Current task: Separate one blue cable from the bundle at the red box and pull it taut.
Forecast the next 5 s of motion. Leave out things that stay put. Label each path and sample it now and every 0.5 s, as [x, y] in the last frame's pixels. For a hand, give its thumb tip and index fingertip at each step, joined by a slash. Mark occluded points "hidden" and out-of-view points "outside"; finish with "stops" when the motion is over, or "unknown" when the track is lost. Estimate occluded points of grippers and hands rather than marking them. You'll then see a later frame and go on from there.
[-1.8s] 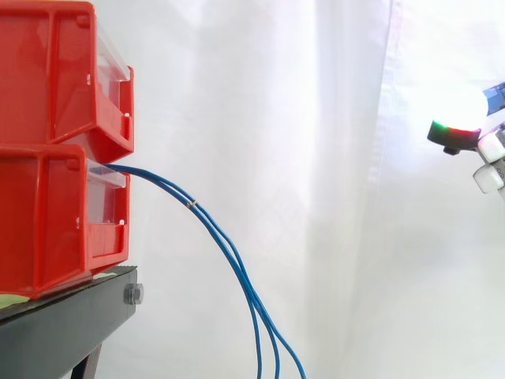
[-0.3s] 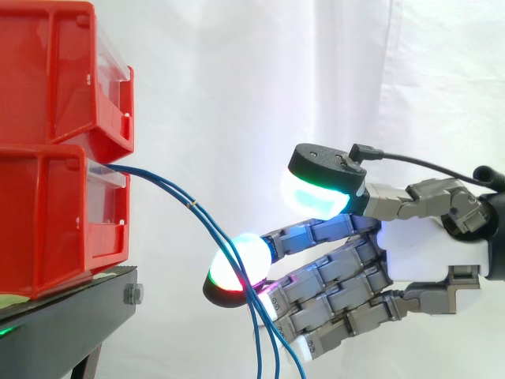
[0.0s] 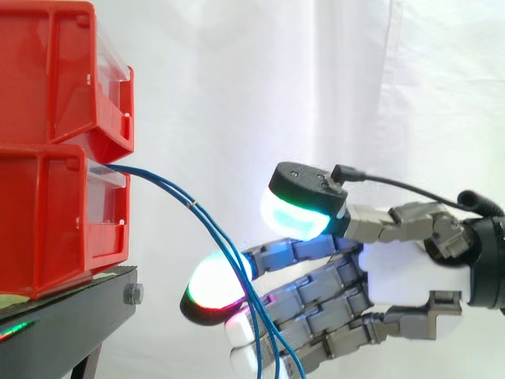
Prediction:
blue cable: [230, 242] [230, 242] [230, 242] [230, 242] [231, 241] [232, 241] [233, 240] [237, 239] [242, 237] [250, 233] [256, 229]
blue cable: [224, 247] [224, 247] [224, 247] [225, 247] [225, 247] [226, 246] [227, 245] [231, 242] [237, 238] [244, 233] [249, 229]
blue cable: [221, 245] [221, 245] [221, 245] [222, 245] [222, 244] [223, 244] [224, 242] [229, 240] [235, 237] [242, 233] [248, 228]
five-fingered robot hand: [278, 219]/[208, 281] [262, 236]/[192, 298] [259, 215]/[183, 270] [256, 208]/[178, 265] [255, 206]/[179, 261] [248, 208]/[180, 251] [245, 207]/[181, 243] [244, 191]/[181, 233] [238, 180]/[182, 222] [234, 173]/[186, 213] [234, 176]/[193, 209]

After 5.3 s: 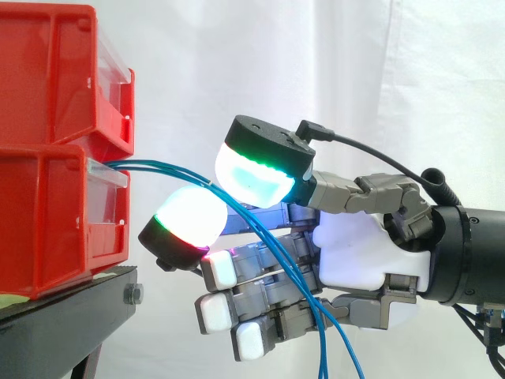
blue cable: [260, 227] [260, 226] [269, 223] [269, 221] [264, 218] [277, 214] [277, 211] [268, 206] [278, 206] [286, 211] [292, 212]
blue cable: [252, 226] [253, 223] [260, 219] [261, 217] [259, 214] [270, 208] [270, 204] [262, 202] [269, 201] [271, 201] [274, 200]
blue cable: [251, 225] [252, 222] [260, 219] [259, 217] [257, 211] [267, 205] [267, 201] [260, 201] [267, 200] [270, 201] [273, 200]
five-fingered robot hand: [234, 180]/[197, 207] [234, 185]/[208, 208] [241, 174]/[210, 203] [232, 164]/[210, 200] [233, 170]/[210, 195] [239, 164]/[216, 191] [234, 156]/[220, 188] [239, 160]/[221, 185] [252, 167]/[220, 183] [244, 157]/[220, 183] [236, 149]/[222, 183]

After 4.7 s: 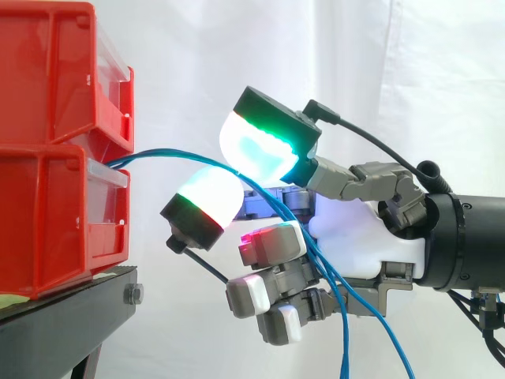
blue cable: [287, 213] [295, 211] [304, 209] [311, 207] [316, 206] [319, 205] [317, 203] [315, 202] [312, 201] [306, 201] [303, 199]
blue cable: [270, 201] [277, 200] [285, 198] [291, 196] [293, 193] [295, 190] [293, 189] stops
blue cable: [269, 201] [276, 199] [282, 197] [288, 195] [290, 193] stops
five-fingered robot hand: [236, 152]/[220, 184] [237, 147]/[223, 182] [238, 143]/[226, 179] [239, 139]/[229, 177] [244, 137]/[232, 174] [248, 135]/[234, 172] [242, 132]/[229, 170] [237, 129]/[224, 169] [235, 130]/[221, 169] [237, 134]/[222, 170] [241, 137]/[224, 169]

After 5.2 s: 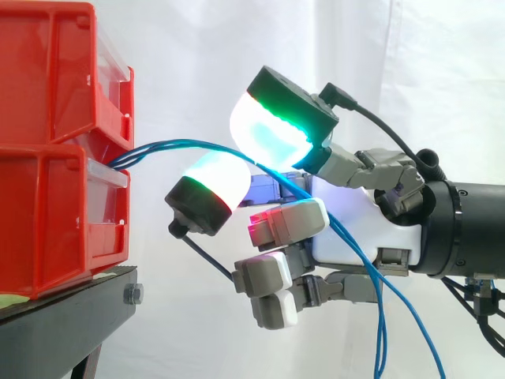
blue cable: [307, 197] [325, 194] [329, 193] [339, 187] [336, 189] [333, 192] [338, 195] [328, 190] [308, 209] [210, 273] [185, 270]
blue cable: [294, 186] [298, 180] [301, 179] [305, 176] [299, 180] [294, 183] [289, 186] [292, 186] [291, 185] [311, 174] [317, 180]
blue cable: [292, 186] [294, 181] [297, 180] [305, 181] [299, 184] [292, 186] [287, 189] [290, 186] [290, 185] [309, 176] [315, 180]
five-fingered robot hand: [246, 135]/[226, 167] [252, 120]/[229, 163] [235, 122]/[227, 162] [244, 122]/[230, 162] [244, 131]/[229, 164] [245, 139]/[228, 167] [247, 145]/[227, 168] [236, 129]/[227, 169] [234, 137]/[226, 167] [259, 131]/[245, 162] [277, 142]/[252, 171]

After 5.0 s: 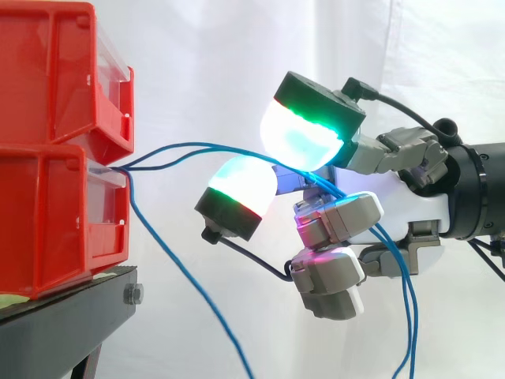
blue cable: [185, 270] [183, 269] [180, 269] [180, 269] [179, 269] [176, 270] [171, 271] stops
blue cable: [317, 180] [313, 180] [306, 180] [309, 182] [310, 179] [308, 179] [317, 176] stops
blue cable: [315, 180] [309, 179] [302, 179] [302, 178] [305, 176] [306, 180] [320, 183] [312, 176] stops
five-fingered robot hand: [277, 142]/[252, 171] [262, 134]/[253, 173] [267, 146]/[255, 175] [275, 145]/[255, 174] [263, 140]/[252, 170] [271, 146]/[254, 172] [290, 151]/[256, 171] [267, 138]/[255, 170] [275, 142]/[255, 170] [275, 141]/[255, 170] [268, 134]/[251, 170]

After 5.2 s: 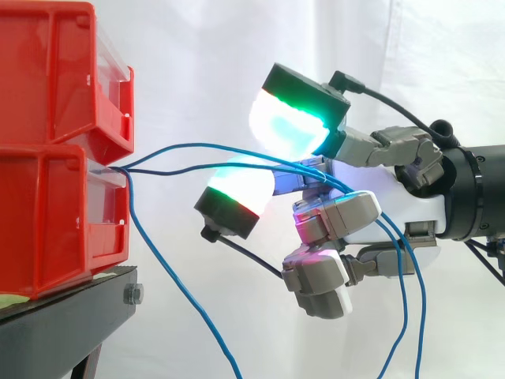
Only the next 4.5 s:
blue cable: [169, 271] [168, 271] [167, 271] [167, 271] [167, 271] [167, 271] [157, 271] [141, 272] stops
blue cable: [320, 174] [315, 178] [300, 182] [303, 182] [307, 183] [309, 185] [310, 186] [311, 186] stops
blue cable: [315, 176] [309, 177] [295, 182] [298, 182] [301, 183] [300, 187] [300, 195] [304, 197] [305, 194] [307, 191]
five-fingered robot hand: [265, 131]/[249, 171] [274, 137]/[243, 173] [281, 162]/[245, 175] [291, 164]/[246, 176] [280, 157]/[247, 177] [275, 159]/[248, 177] [288, 171]/[250, 176] [291, 171]/[251, 177] [275, 163]/[252, 178] [259, 154]/[253, 179]

